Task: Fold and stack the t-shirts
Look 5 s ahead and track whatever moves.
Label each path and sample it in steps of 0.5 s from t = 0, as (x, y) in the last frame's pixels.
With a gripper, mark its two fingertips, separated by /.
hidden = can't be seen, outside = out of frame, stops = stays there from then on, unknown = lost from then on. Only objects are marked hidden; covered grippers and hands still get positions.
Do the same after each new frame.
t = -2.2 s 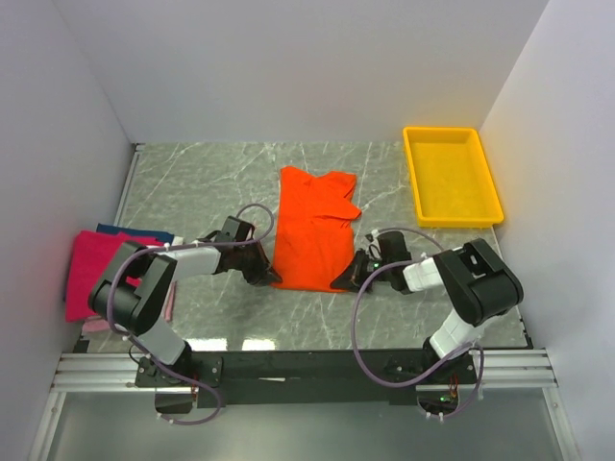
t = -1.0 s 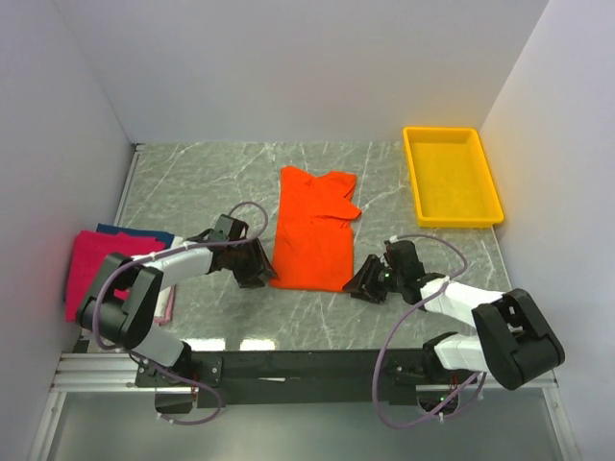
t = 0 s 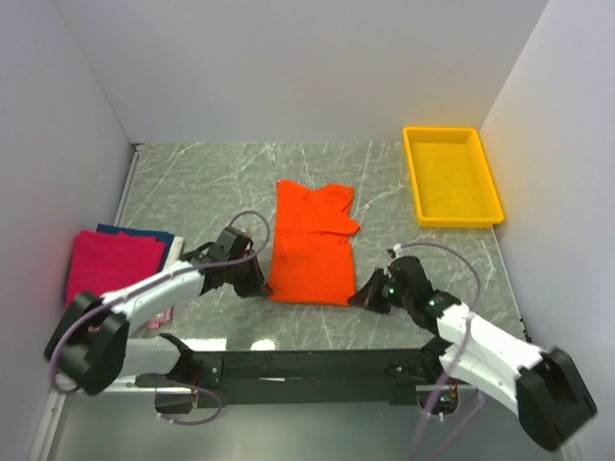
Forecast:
orange t-shirt: (312, 245) (314, 240) (315, 235) (317, 230) (313, 224) stops
robot's left gripper: (271, 292)/(271, 292) (271, 288)/(271, 288) (276, 234)/(276, 234) (283, 208)/(283, 208) (285, 196)/(285, 196) (271, 185)/(277, 179) (292, 192)/(292, 192) (288, 193)/(294, 187) (291, 217)/(294, 215) (297, 250)/(299, 248) (276, 235)/(289, 225)
robot's right gripper: (349, 300)/(349, 300) (357, 298)/(357, 298) (362, 243)/(362, 243) (357, 212)/(357, 212) (348, 204)/(348, 204) (351, 191)/(359, 196) (323, 198)/(328, 201) (330, 193)/(334, 198) (308, 221)/(310, 222) (334, 248)/(334, 249) (341, 246)/(342, 247)

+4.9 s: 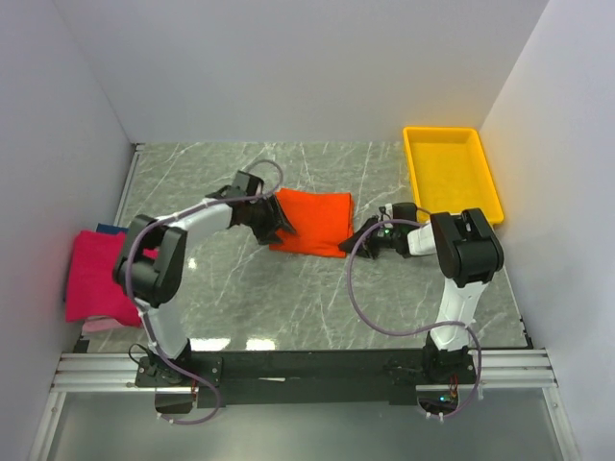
orange t-shirt: (312, 223) (312, 223) (311, 223) (315, 220) (316, 219) (316, 219) (316, 219) (316, 219) (316, 219) (301, 217) (240, 212)
robot's left gripper: (282, 241)/(294, 232) (265, 236)/(280, 226) (264, 227)/(279, 219) (276, 224)/(291, 215) (284, 222)/(296, 214) (268, 227)/(271, 225) (272, 225)/(289, 214) (277, 222)/(293, 213) (288, 220)/(289, 220) (278, 220)/(278, 220) (206, 218)/(206, 218)
robot's right gripper: (340, 246)/(340, 247) (347, 219)/(350, 222) (335, 228)/(340, 231) (341, 220)/(346, 223) (341, 219)/(346, 222) (342, 219)/(346, 222) (341, 219)/(346, 222) (340, 220)/(345, 222) (340, 220)/(344, 222) (341, 204)/(348, 208) (335, 189)/(343, 193)

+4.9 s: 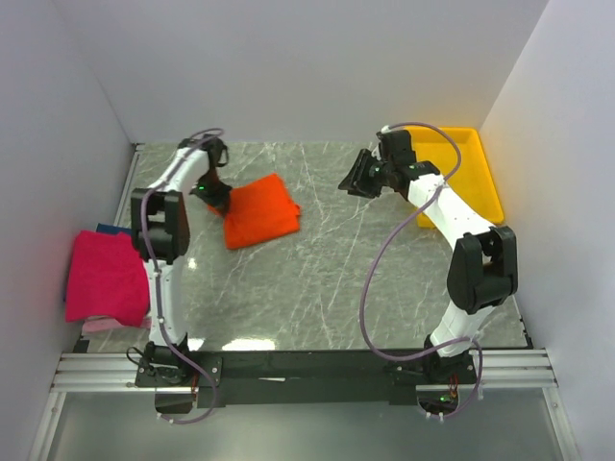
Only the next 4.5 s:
orange t-shirt: (258, 211) (202, 210) (167, 209) (135, 212) (123, 225) (120, 253) (118, 276) stops
robot's left gripper: (227, 216)/(227, 216) (170, 213)/(170, 213) (146, 197)/(146, 197) (122, 194)/(122, 194) (104, 197)/(104, 197) (104, 225)/(104, 225) (102, 302)/(103, 290) (127, 245)/(128, 239) (260, 222)/(266, 219) (298, 246)/(305, 244)
robot's right gripper: (339, 187)/(346, 191) (329, 194)/(337, 198) (326, 196)/(334, 200) (321, 198)/(329, 201) (317, 197)/(325, 199) (316, 214)/(325, 216) (299, 239)/(308, 240) (304, 239)/(313, 239) (336, 229)/(347, 230) (354, 240)/(365, 242)

